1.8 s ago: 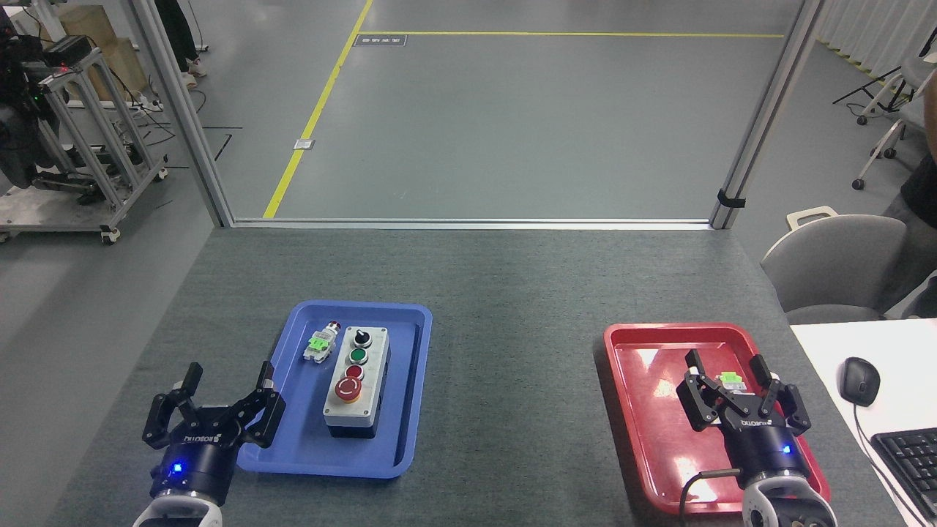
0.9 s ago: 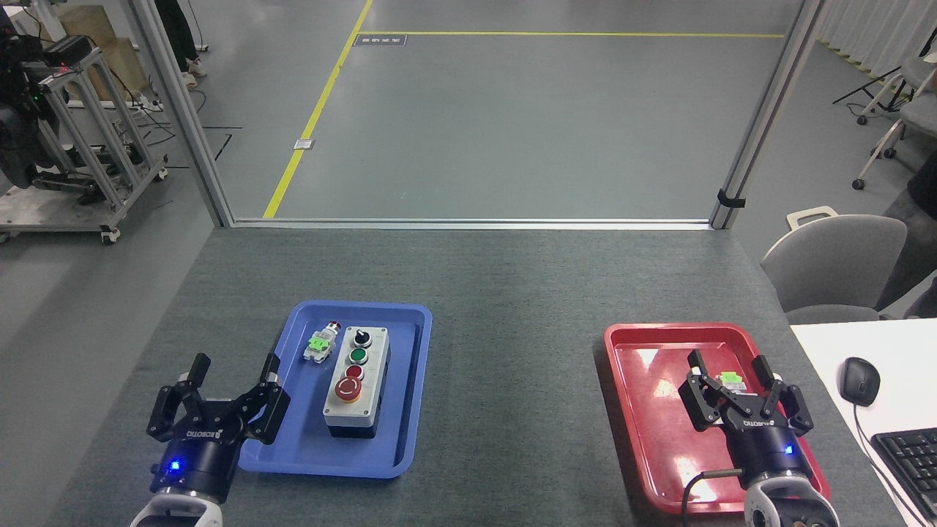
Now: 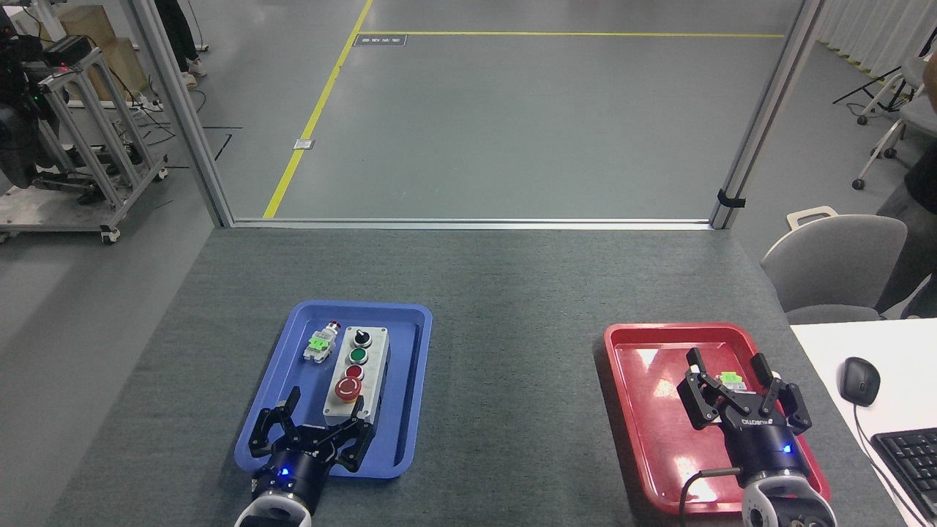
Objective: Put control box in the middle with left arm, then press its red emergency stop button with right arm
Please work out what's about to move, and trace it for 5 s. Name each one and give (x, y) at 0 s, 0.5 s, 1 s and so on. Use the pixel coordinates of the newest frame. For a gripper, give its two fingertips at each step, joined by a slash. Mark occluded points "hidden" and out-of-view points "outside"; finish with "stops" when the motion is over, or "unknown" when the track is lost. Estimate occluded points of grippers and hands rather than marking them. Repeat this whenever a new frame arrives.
grey control box with buttons: (356, 382) (356, 382) (355, 382) (354, 382) (359, 380) (355, 368) (377, 353) (457, 361) (511, 389) (524, 405) (524, 409)
robot's left gripper: (297, 389)/(355, 396) (316, 398)/(373, 404) (312, 397)/(368, 401) (314, 397)/(369, 400) (332, 390)/(384, 393) (354, 378)/(354, 378) (340, 356)/(340, 356) (469, 362)/(469, 362) (514, 401)/(514, 401) (500, 403)/(536, 426) (493, 411)/(538, 442)

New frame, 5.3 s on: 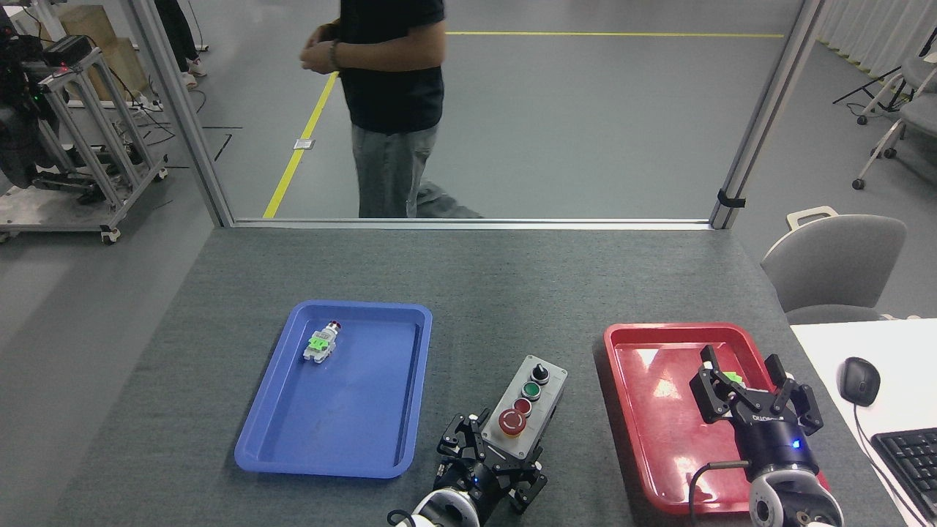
robot's left gripper: (489, 411)/(537, 443) (411, 426)/(461, 458) (287, 401)/(345, 422) (187, 328)/(246, 321) (200, 335)/(257, 327) (201, 338)/(258, 330) (205, 348)/(260, 339) (246, 382)/(298, 371) stops
robot's right gripper: (767, 353)/(707, 347) (729, 321)/(673, 320) (611, 314)/(611, 314) (531, 365)/(531, 365) (498, 379)/(498, 379) (477, 393)/(477, 393) (472, 398)/(472, 398) (475, 406)/(475, 406) (507, 384)/(466, 411) (652, 307)/(604, 310) (737, 342)/(682, 335)

